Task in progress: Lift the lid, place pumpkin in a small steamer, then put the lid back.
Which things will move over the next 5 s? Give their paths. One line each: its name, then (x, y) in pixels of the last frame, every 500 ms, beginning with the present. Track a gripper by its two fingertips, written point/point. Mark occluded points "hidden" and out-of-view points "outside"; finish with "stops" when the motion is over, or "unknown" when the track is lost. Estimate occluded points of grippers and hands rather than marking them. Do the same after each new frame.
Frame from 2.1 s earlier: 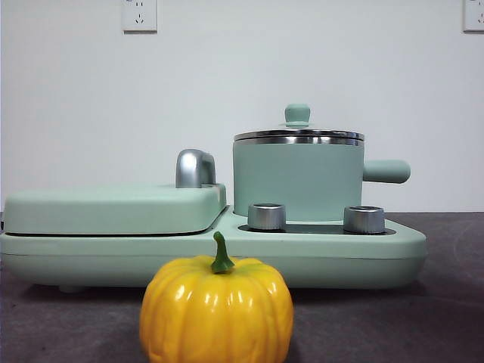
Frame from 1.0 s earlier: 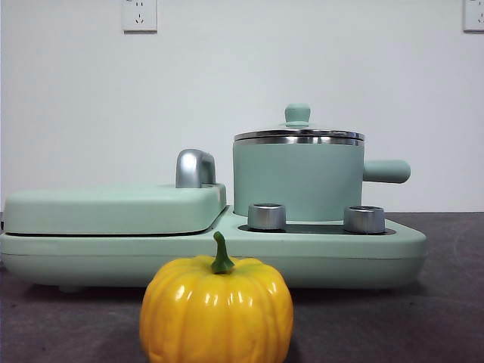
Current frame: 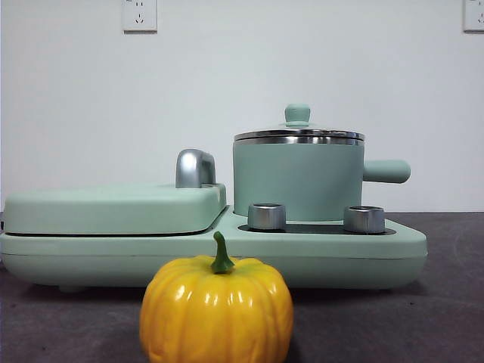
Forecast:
glass lid with green knob: (299, 129) (299, 129) (299, 129) (299, 129) (299, 129) (299, 129) (299, 129) (299, 129) (298, 129) (296, 117) (275, 67)
left gripper: outside (17, 4)/(21, 0) outside (121, 28)/(141, 17) (211, 49)/(233, 40) (260, 72)/(284, 64) (286, 102)/(310, 96) (290, 119)/(314, 114) (292, 119)/(313, 115) (290, 105)/(311, 100) (281, 70)/(302, 64)

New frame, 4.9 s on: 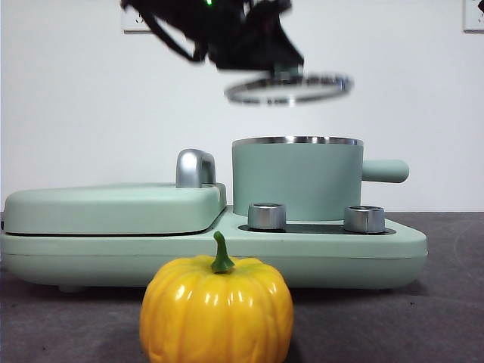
glass lid with green knob: (288, 85) (244, 23) (153, 24) (93, 39) (62, 45) stops
yellow toy pumpkin: (216, 312) (216, 312) (216, 312) (216, 312) (216, 312) (216, 312) (211, 313) (204, 313) (201, 314) (215, 245) (255, 98)
left gripper: (281, 70)/(302, 64) outside (125, 0)/(150, 0) (90, 10)/(114, 8) (62, 15)/(85, 12) stops
right gripper: (479, 6)/(482, 11) (471, 2)/(478, 9) (441, 5)/(452, 16) (378, 49)/(386, 66) (304, 128)/(318, 128) (218, 224)/(259, 203) (196, 304)/(246, 271) (189, 330)/(240, 291) (185, 335)/(238, 297) (191, 244)/(261, 225) (226, 67)/(306, 79)

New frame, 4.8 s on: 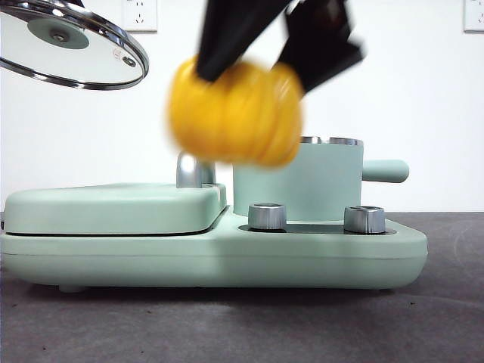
glass lid with green knob: (60, 42) (60, 42) (60, 42) (60, 42) (60, 42) (60, 42) (60, 42) (60, 42) (60, 42) (60, 42) (82, 28)
yellow toy pumpkin: (235, 111) (290, 75) (328, 55) (303, 102) (297, 149) (295, 179) (291, 186) (290, 187) hidden hidden hidden
left gripper: (60, 13)/(84, 9) (60, 13)/(84, 9) (60, 13)/(84, 9) (60, 13)/(84, 9) (60, 13)/(84, 10) (60, 14)/(85, 11) (60, 14)/(85, 11) (60, 14)/(85, 11) (60, 14)/(85, 11) (60, 14)/(85, 11) (82, 2)/(105, 1)
right gripper: (206, 77)/(290, 91) (262, 51)/(335, 59) (301, 39)/(363, 42) (278, 90)/(331, 88) (272, 142)/(321, 136) (271, 172)/(317, 169) (267, 180)/(313, 177) (263, 180)/(312, 178) (272, 104)/(315, 115) (316, 67)/(359, 82) (378, 65)/(424, 84)

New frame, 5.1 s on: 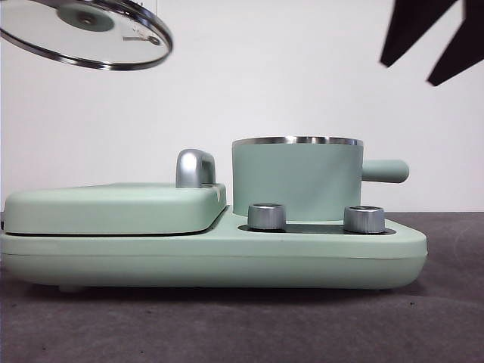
glass lid with green knob: (85, 26) (168, 55) (228, 84) (279, 107) (288, 122) (296, 125) (299, 126) (298, 127) (300, 125) (300, 126) (301, 129)
left gripper: (85, 0)/(108, 0) (167, 32)/(191, 27) (223, 65)/(247, 60) (272, 93)/(295, 87) (280, 110)/(303, 104) (288, 114)/(311, 108) (291, 116)/(314, 110) (291, 117)/(313, 112) (293, 114)/(316, 109) (293, 115)/(316, 110) (294, 117)/(317, 113)
right gripper: (386, 65)/(433, 85) (449, 64)/(482, 86) (454, 67)/(482, 89) (460, 72)/(482, 94) (461, 73)/(482, 95) (461, 73)/(482, 95) (462, 74)/(482, 96) (462, 74)/(482, 96) (472, 79)/(482, 101) (479, 82)/(482, 104) (480, 82)/(482, 104)

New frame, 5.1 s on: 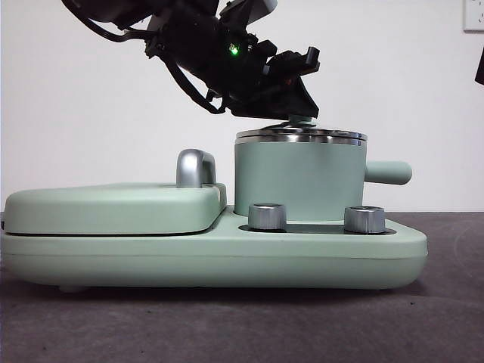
left gripper: (294, 118)/(318, 114) (284, 120)/(316, 115) (213, 84)/(249, 62) (126, 94)/(165, 73) outside outside outside outside outside outside outside
right gripper: (480, 82)/(482, 104) (480, 82)/(482, 104) (479, 82)/(482, 104) (470, 78)/(482, 100) (472, 78)/(482, 100) outside outside outside outside outside outside

